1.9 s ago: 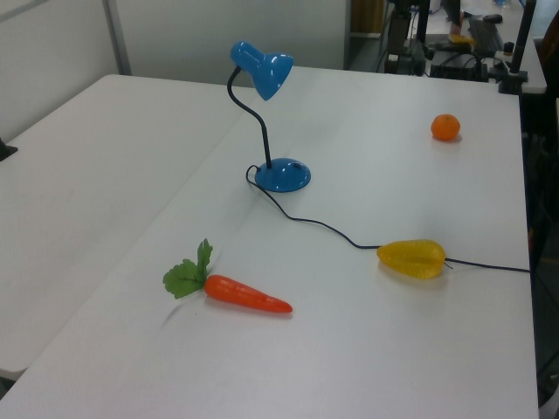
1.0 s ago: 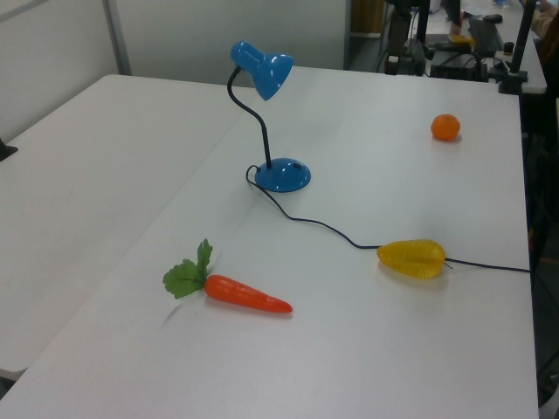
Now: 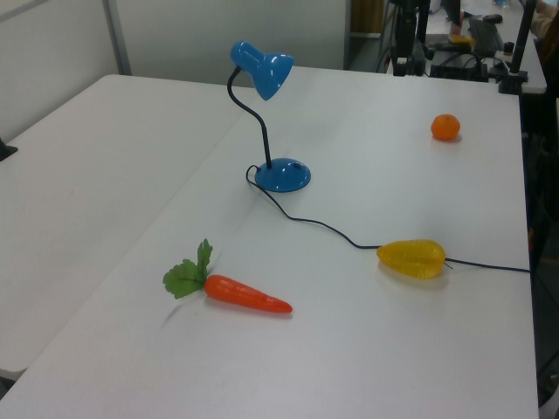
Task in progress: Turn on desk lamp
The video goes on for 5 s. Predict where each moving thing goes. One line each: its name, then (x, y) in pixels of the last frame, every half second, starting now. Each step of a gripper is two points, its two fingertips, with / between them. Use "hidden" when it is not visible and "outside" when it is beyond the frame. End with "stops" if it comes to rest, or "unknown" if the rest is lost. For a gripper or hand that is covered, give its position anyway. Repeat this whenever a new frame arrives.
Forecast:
gripper: (398, 64)/(398, 75) (398, 73)/(398, 74) (393, 89)/(393, 90) (375, 116)/(375, 116) (348, 138)/(348, 138) (323, 153)/(323, 153) (301, 160)/(301, 160) (292, 158)/(292, 158) (294, 160)/(294, 160) stops

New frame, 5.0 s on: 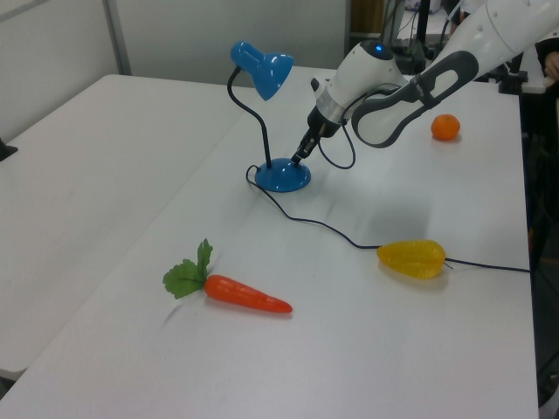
gripper: (295, 161)/(295, 161) (295, 161)/(295, 161) (295, 161)/(295, 162) (295, 162)/(295, 162) (295, 162)/(295, 162) (294, 162)/(294, 162) (296, 162)/(296, 162) (313, 155)/(313, 156) (353, 138)/(350, 146) (393, 87)/(380, 104) (406, 52)/(387, 66)

